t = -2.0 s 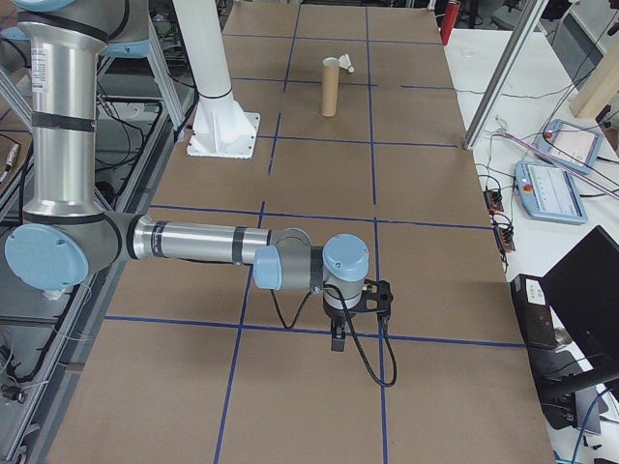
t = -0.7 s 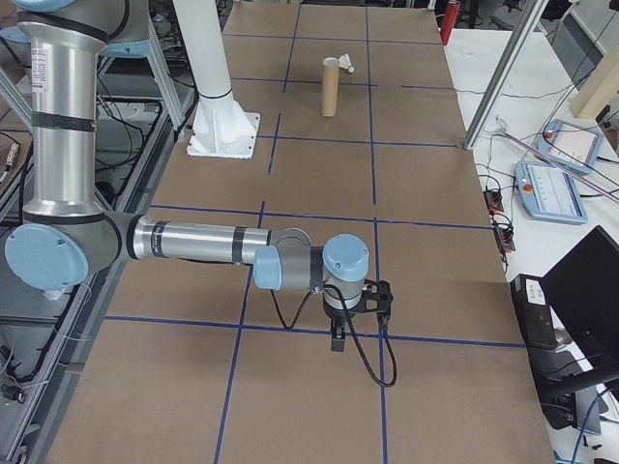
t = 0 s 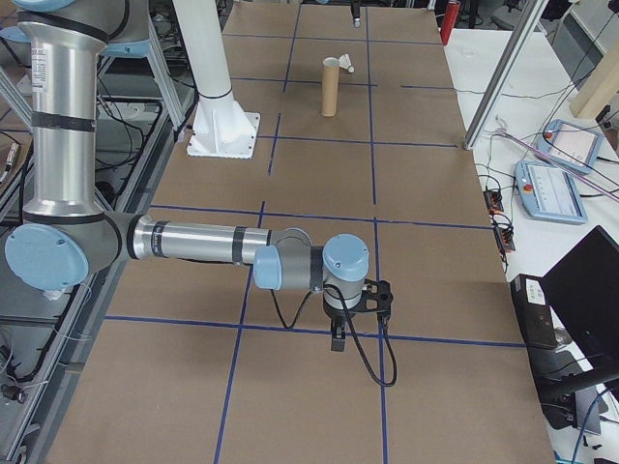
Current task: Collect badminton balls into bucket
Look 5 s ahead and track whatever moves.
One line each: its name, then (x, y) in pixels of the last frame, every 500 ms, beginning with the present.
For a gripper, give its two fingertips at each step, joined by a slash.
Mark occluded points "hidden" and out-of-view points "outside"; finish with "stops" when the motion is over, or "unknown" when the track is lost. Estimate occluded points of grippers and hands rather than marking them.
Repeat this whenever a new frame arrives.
white badminton shuttlecock: (345, 63) (345, 63) (345, 63) (345, 63) (345, 63) (345, 63) (345, 63) (344, 57) (342, 49) (341, 41) (343, 27)
right gripper: (356, 26)/(359, 26) (348, 35)/(353, 36) (342, 44)/(349, 44) (342, 50)/(350, 51) (341, 57)/(351, 58) (343, 58)/(349, 60) (344, 60)/(348, 61) (344, 54)/(346, 56) (343, 46)/(345, 47) (342, 38)/(344, 39) (344, 24)/(346, 25)

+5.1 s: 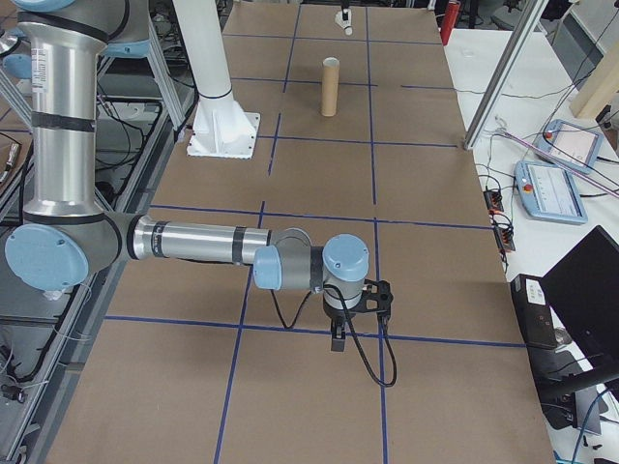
white badminton shuttlecock: (343, 22) (340, 20) (337, 17) (334, 20) (331, 31) (330, 38) (331, 40) (333, 43) (332, 46) (331, 51) (331, 56)
right gripper: (344, 19)/(346, 20) (341, 17)/(343, 18) (337, 15)/(339, 16) (333, 19)/(335, 19) (328, 31)/(331, 31) (326, 39)/(328, 38) (327, 42)/(330, 40) (328, 44)/(331, 42) (327, 48)/(331, 45) stops

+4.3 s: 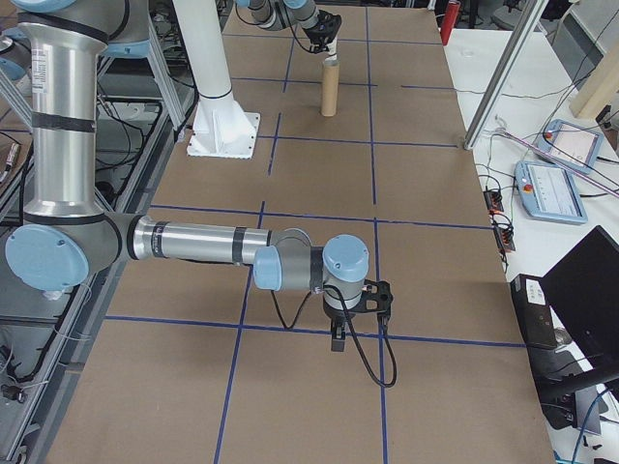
white badminton shuttlecock: (331, 49) (331, 54) (331, 59) stops
right gripper: (326, 50)/(330, 47) (328, 48)/(334, 47) (329, 45)/(337, 47) (334, 41)/(344, 46) (360, 34)/(366, 39) (376, 25)/(380, 30) (379, 16)/(381, 20) outside outside outside outside

